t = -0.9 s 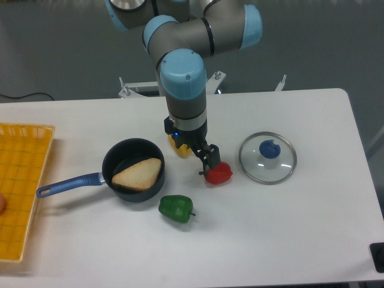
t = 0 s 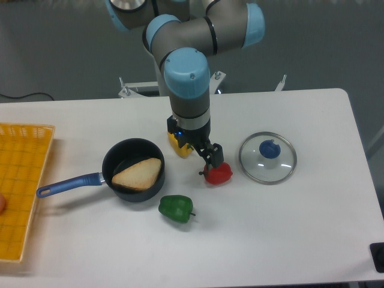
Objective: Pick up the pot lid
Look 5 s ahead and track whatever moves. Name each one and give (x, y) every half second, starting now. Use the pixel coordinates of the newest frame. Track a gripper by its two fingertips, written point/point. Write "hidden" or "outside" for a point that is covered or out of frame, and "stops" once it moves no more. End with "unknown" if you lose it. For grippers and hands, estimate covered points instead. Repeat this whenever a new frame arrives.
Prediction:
gripper: (209, 167)/(183, 146) (212, 166)/(187, 146) (225, 162)/(201, 140) (253, 152)/(228, 131) (283, 144)/(254, 125) (285, 145)/(256, 127) (280, 143)/(251, 127) (277, 145)/(249, 128) (279, 148)/(252, 131) (283, 152)/(256, 136) (283, 156)/(257, 140)

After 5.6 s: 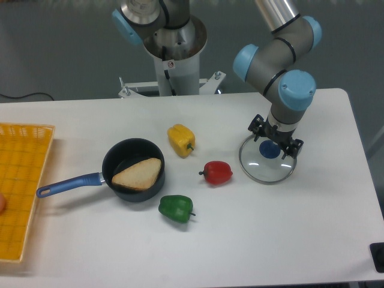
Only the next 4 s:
glass pot lid with blue knob: (268, 157) (268, 157) (268, 157) (268, 157) (268, 157) (268, 157) (269, 157) (268, 152) (265, 146)
gripper: (283, 156)/(257, 140) (283, 157)/(258, 141) (282, 158)/(257, 142) (280, 158)/(257, 144) (278, 158)/(259, 145) (277, 157)/(260, 146) (278, 157)/(262, 146) (277, 152)/(261, 142) (273, 144)/(256, 132)

